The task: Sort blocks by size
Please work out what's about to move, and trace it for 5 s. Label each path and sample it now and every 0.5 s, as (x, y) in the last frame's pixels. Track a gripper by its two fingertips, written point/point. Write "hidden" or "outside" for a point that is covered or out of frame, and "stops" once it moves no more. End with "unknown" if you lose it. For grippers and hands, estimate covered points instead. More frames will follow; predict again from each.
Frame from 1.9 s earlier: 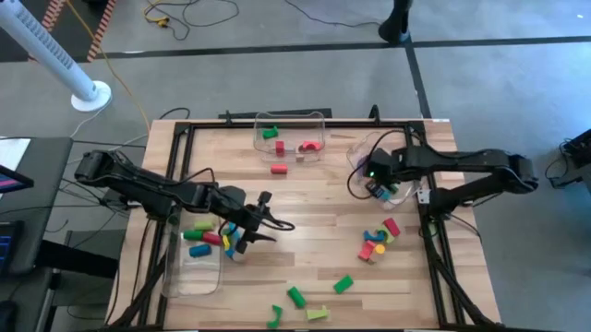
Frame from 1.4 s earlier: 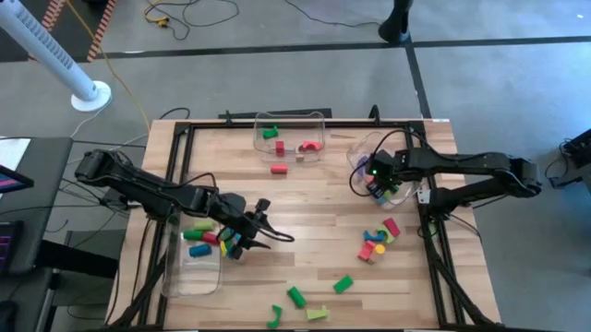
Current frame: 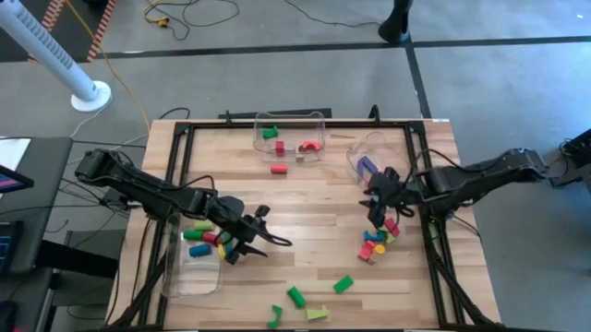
natural wood cylinder block: (374, 257) (374, 257) (374, 257) (374, 257) (374, 257) (362, 257) (347, 257) (342, 257) (338, 257) stops
red arch block: (367, 250) (367, 250) (367, 250) (367, 250) (367, 250) (359, 247) (349, 243) stops
robot's left gripper: (275, 245)/(268, 256) (280, 244)/(272, 255) (282, 243)/(275, 255) (293, 247)/(286, 258) (292, 244)/(286, 255) (293, 244)/(287, 255) (301, 247)/(294, 258) (322, 252)/(316, 263) (335, 249)/(329, 260) stops
robot's right gripper: (359, 203)/(363, 193) (361, 232)/(363, 220) (370, 260)/(369, 247) (383, 277)/(382, 265) (383, 274)/(386, 265) (370, 263)/(373, 253) (349, 263)/(351, 253) (347, 267)/(348, 258) (342, 269)/(343, 259) (336, 266)/(337, 256) (334, 268)/(334, 258)

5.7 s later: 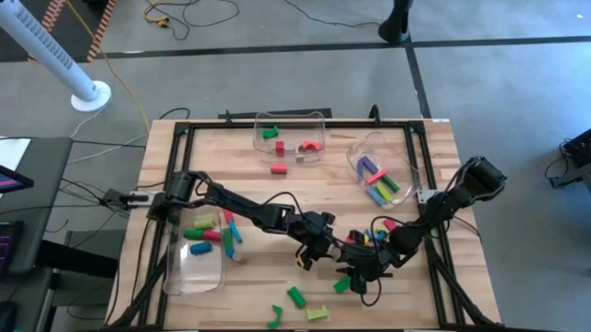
natural wood cylinder block: (336, 257) (336, 257) (336, 257) (334, 255) (333, 254) (332, 252) (329, 247) (326, 242) hidden hidden hidden
robot's left gripper: (338, 247)/(333, 257) (337, 246)/(332, 256) (336, 245)/(331, 256) (333, 245)/(328, 256) (333, 246)/(328, 256) (332, 247)/(328, 254) (331, 247)/(327, 254) (327, 241)/(322, 248) (308, 222)/(304, 230) (252, 213)/(249, 223) (213, 227)/(211, 237)
robot's right gripper: (336, 271)/(337, 261) (337, 268)/(337, 258) (339, 262)/(340, 252) (335, 259)/(336, 249) (331, 258)/(333, 248) (332, 258)/(333, 248) (335, 262)/(337, 252) (339, 263)/(340, 253) (338, 262)/(339, 252) (331, 258)/(332, 247) (324, 251)/(325, 241)

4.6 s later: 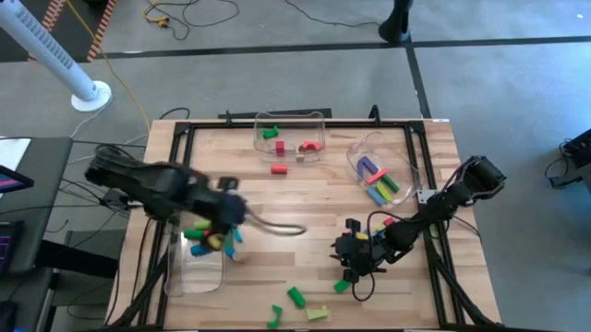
robot's left gripper: (240, 216)/(238, 226) (210, 231)/(208, 241) (210, 238)/(209, 247) (208, 244)/(208, 253) (208, 247)/(208, 255) (209, 247)/(208, 256) (209, 245)/(209, 259) (215, 243)/(213, 258) (226, 237)/(224, 254) (240, 236)/(236, 253) (248, 229)/(246, 246)

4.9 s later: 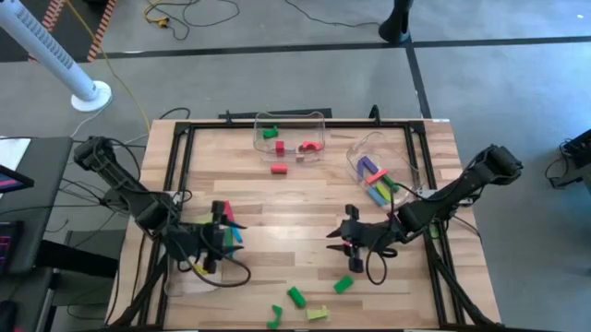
robot's left gripper: (247, 229)/(244, 246) (258, 234)/(254, 250) (266, 237)/(261, 253) (269, 242)/(263, 258) stops
robot's right gripper: (327, 248)/(327, 236) (331, 252)/(330, 241) (334, 250)/(333, 239) (333, 254)/(332, 244) (340, 259)/(340, 248) (344, 257)/(345, 247) (344, 257)/(345, 247) (343, 253)/(345, 243) stops

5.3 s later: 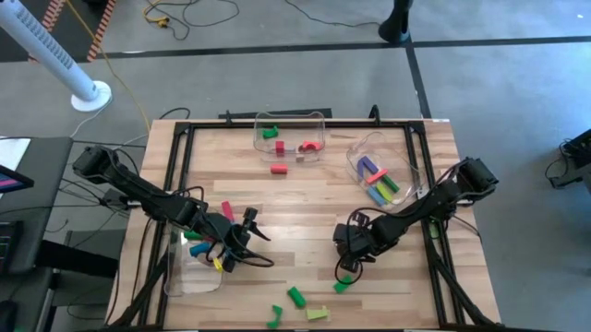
red arch block: hidden hidden (330, 240) (314, 249) (295, 257) (282, 254) (278, 250) (278, 248) (279, 246) (279, 242) (280, 238)
robot's left gripper: (270, 242)/(263, 257) (270, 242)/(263, 257) (270, 241)/(264, 256) (277, 228)/(272, 243) (278, 233)/(267, 247) (278, 232)/(267, 246) (280, 238)/(269, 249) (284, 240)/(271, 251) (282, 242)/(273, 250) stops
robot's right gripper: (341, 248)/(343, 239) (338, 245)/(342, 235) (333, 247)/(334, 243) (312, 255)/(312, 250) (302, 270)/(300, 264) (289, 264)/(287, 259) (284, 259)/(281, 255) (287, 257)/(284, 253) (287, 257)/(284, 252) (287, 257)/(284, 252) (297, 240)/(294, 224)

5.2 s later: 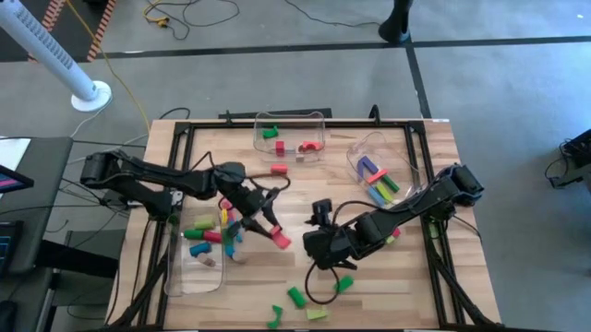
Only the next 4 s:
red arch block: (280, 237) (281, 177) (284, 149) (279, 134) (275, 126) (273, 134) (270, 147) stops
robot's left gripper: (280, 231)/(273, 238) (281, 171)/(280, 179) (282, 140)/(284, 146) (280, 128)/(283, 134) (274, 123)/(276, 128) (272, 125)/(275, 132) (272, 124)/(276, 133) (274, 121)/(276, 131) (253, 164)/(249, 179)
robot's right gripper: (307, 235)/(305, 220) (323, 231)/(323, 217) (325, 224)/(325, 210) (329, 222)/(329, 209) (326, 221)/(326, 207) (324, 227)/(325, 213) stops

